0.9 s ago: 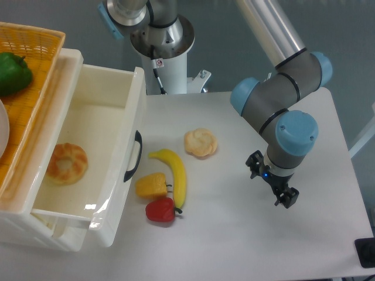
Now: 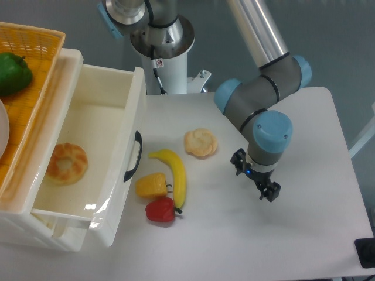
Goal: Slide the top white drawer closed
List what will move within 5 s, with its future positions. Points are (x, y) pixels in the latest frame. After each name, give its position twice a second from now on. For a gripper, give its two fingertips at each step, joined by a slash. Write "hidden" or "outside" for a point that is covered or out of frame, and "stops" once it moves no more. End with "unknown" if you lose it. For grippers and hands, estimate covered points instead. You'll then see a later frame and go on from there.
white drawer with black handle: (94, 150) (94, 150) (94, 150) (94, 150) (94, 150) (91, 150) (87, 149) (80, 148) (69, 146) (57, 144) (46, 142)
golden ring-shaped bread: (67, 163) (67, 163) (67, 163) (67, 163) (67, 163) (64, 163) (61, 162) (54, 161) (43, 159) hidden hidden
gripper: (262, 197)/(240, 174) (247, 189)/(220, 172) (204, 187)/(182, 178) (167, 167)/(163, 166) (148, 166)/(148, 166) (145, 161)/(145, 161) (135, 155)/(135, 155) (129, 153)/(129, 153) (118, 151)/(118, 151) (105, 149)/(105, 149) (93, 148)/(93, 148)

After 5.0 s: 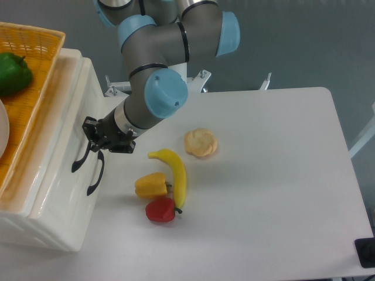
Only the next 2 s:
gripper: (93, 148)/(93, 148) (93, 149)/(91, 148) (174, 171)/(139, 158) (242, 185)/(209, 169) (291, 187)/(263, 166)

